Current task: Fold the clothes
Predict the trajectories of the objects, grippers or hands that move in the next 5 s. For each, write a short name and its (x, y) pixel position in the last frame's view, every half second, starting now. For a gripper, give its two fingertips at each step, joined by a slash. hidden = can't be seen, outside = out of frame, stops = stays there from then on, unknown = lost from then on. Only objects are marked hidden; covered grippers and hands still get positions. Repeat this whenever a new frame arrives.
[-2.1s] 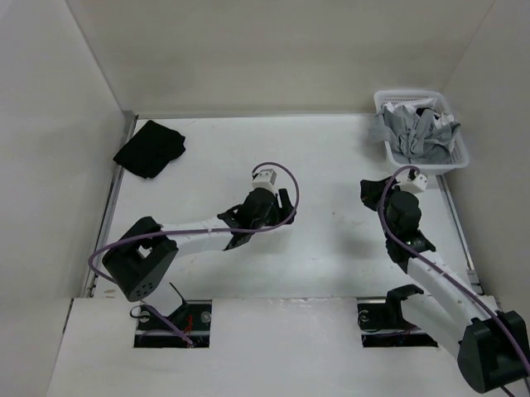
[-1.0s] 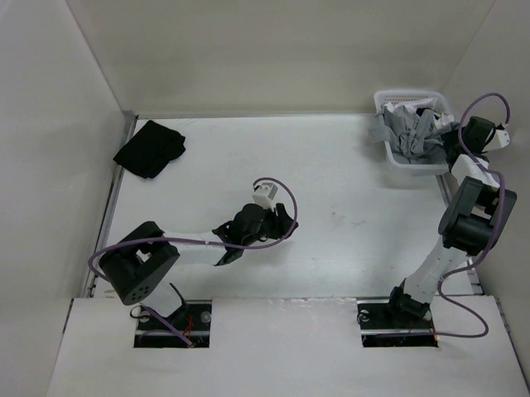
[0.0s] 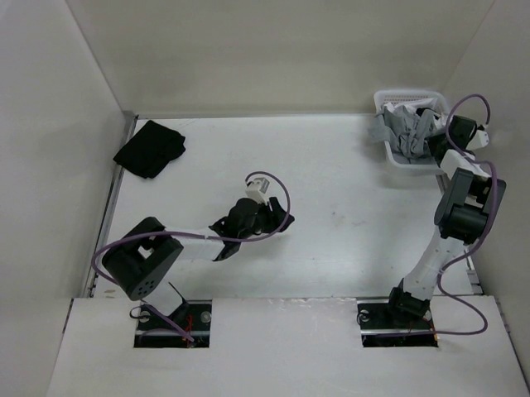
grey tank top: (410, 134) (399, 104) (355, 115) (298, 147) (267, 146) (273, 146) (272, 146) (268, 146) (265, 155) (262, 182) (256, 202)
robot's left gripper: (284, 217)/(293, 217) (274, 214)/(284, 214) (230, 187)/(239, 183) (222, 191)/(231, 187) (215, 200)/(221, 196) (263, 175)/(271, 171) (264, 145)/(276, 140) (247, 143)/(252, 140) (246, 150)/(248, 149) (233, 171)/(234, 170) (231, 167)/(233, 166)
robot's right gripper: (432, 143)/(432, 143) (432, 62)/(432, 62) outside (293, 82)/(293, 82) (265, 137)/(271, 138) (323, 162)/(327, 164) (315, 178)/(321, 182) (304, 181)/(307, 183) (298, 181)/(298, 181) (323, 207)/(323, 207) (342, 211)/(342, 211)

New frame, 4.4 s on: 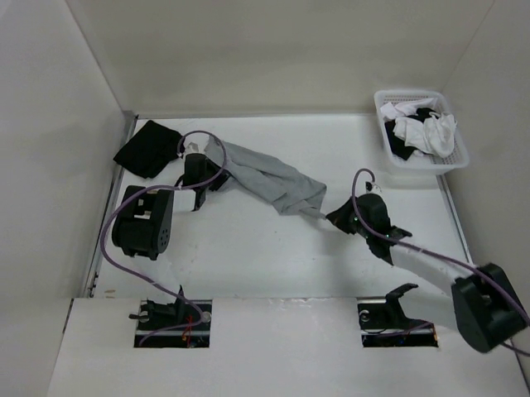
grey tank top: (263, 177) (257, 197) (252, 217) (255, 216) (256, 207) (257, 205) (257, 205) (257, 205) (258, 206) (262, 198) (266, 182)
robot's left gripper: (229, 174)/(230, 173) (234, 154)/(236, 153) (208, 164)/(209, 163) (248, 135)/(249, 134) (208, 188)/(214, 181) (212, 201)/(218, 196) (207, 223)/(216, 217) (211, 224)/(217, 220) (215, 216)/(217, 215) (220, 151)/(222, 150) (223, 170)/(229, 166)
robot's right gripper: (327, 216)/(327, 216) (340, 194)/(340, 194) (330, 253)/(330, 253) (349, 178)/(349, 178) (321, 263)/(322, 263) (304, 240)/(306, 240) (257, 240)/(262, 238) (263, 237)/(268, 235) (267, 234)/(267, 234) (313, 205)/(313, 205) (329, 228)/(329, 228)

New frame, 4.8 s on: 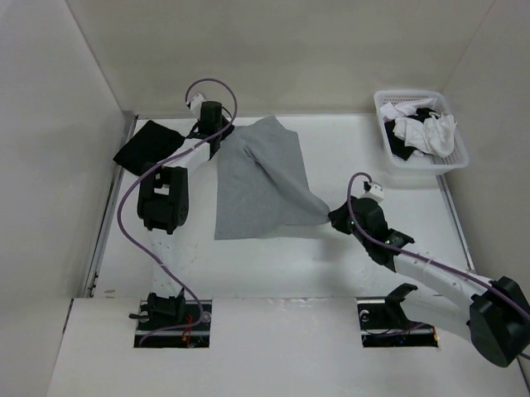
grey tank top: (265, 182) (268, 183) (271, 184) (274, 185) (273, 186) (272, 186) (272, 187) (271, 187) (271, 187) (273, 178) (269, 168)
robot's left gripper: (226, 129)/(230, 125) (218, 206)/(224, 203) (208, 233)/(215, 229) (212, 234)/(218, 231) (214, 234)/(218, 232) (214, 234)/(216, 233) (209, 226)/(210, 225) (210, 226)/(211, 225) (210, 225)/(212, 224) (206, 199)/(208, 198) (111, 105)/(111, 104)
robot's right gripper: (329, 213)/(329, 213) (330, 227)/(330, 227) (331, 230)/(331, 230) (333, 231)/(338, 234) (336, 232)/(345, 236) (333, 234)/(342, 238) (325, 240)/(332, 243) (327, 240)/(331, 242) (328, 239)/(330, 239) (333, 213)/(333, 213) (434, 97)/(434, 97)

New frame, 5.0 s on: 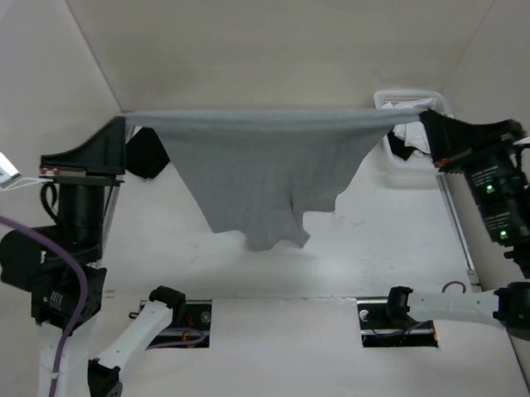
grey tank top: (269, 168) (272, 128) (275, 88) (276, 67) (269, 153) (265, 187) (266, 171) (270, 162) (271, 162) (271, 162) (271, 171)
robot's left gripper: (123, 115)/(124, 114) (157, 68)/(159, 66) (182, 70)/(183, 69) (152, 40)/(154, 38) (183, 199)/(184, 198) (185, 226)/(186, 225) (193, 167)/(194, 166) (196, 138)/(202, 131) (207, 194)/(213, 187) (214, 192)/(217, 189) (214, 191)/(215, 190)
robot's right gripper: (424, 108)/(424, 108) (404, 51)/(404, 51) (356, 45)/(356, 45) (405, 48)/(405, 48) (345, 209)/(345, 209) (324, 265)/(324, 265) (335, 158)/(335, 158) (320, 129)/(327, 133) (323, 181)/(323, 181) (325, 200)/(330, 204) (320, 196)/(324, 200)

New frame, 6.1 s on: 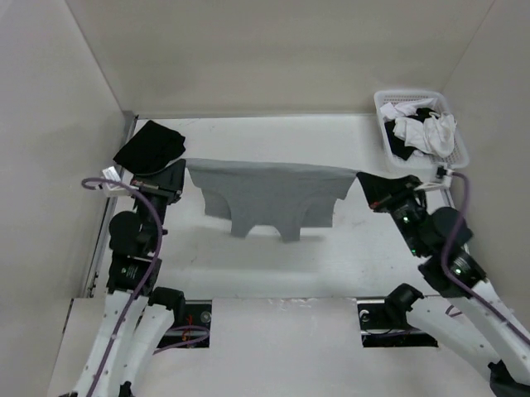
grey tank top: (270, 195) (271, 216) (272, 212) (272, 206) (274, 211) (276, 215) (275, 215) (281, 214) (292, 211) (285, 215) (278, 217)
robot's left gripper: (182, 159)/(183, 158) (199, 172)/(200, 171) (208, 155)/(209, 154) (207, 187)/(208, 185) (207, 216)/(208, 214) (199, 217)/(202, 214) (249, 227)/(253, 225) (241, 227)/(244, 225) (247, 220)/(250, 218) (231, 210)/(234, 208) (236, 215)/(239, 212)
robot's right gripper: (359, 171)/(359, 171) (342, 168)/(342, 168) (334, 145)/(334, 145) (335, 193)/(335, 193) (338, 219)/(338, 219) (336, 219)/(343, 224) (331, 215)/(336, 219) (336, 208)/(336, 208) (331, 182)/(331, 182) (261, 212)/(261, 212) (266, 220)/(268, 219)

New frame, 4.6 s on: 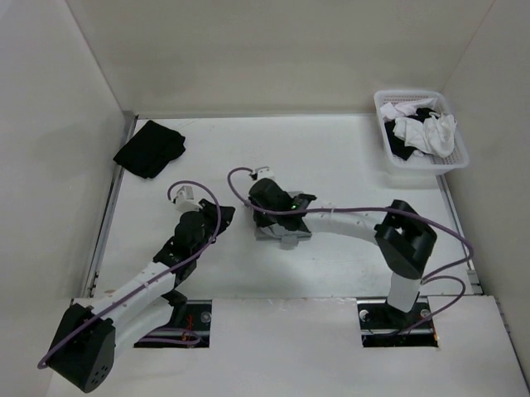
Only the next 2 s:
robot's left gripper: (230, 210)/(233, 207) (241, 216)/(245, 213) (260, 230)/(264, 228) (251, 227)/(257, 224) (217, 214)/(229, 207)
robot's right gripper: (256, 217)/(257, 216) (272, 213)/(272, 213) (277, 203)/(277, 203) (279, 195)/(279, 195) (316, 170)/(321, 173)

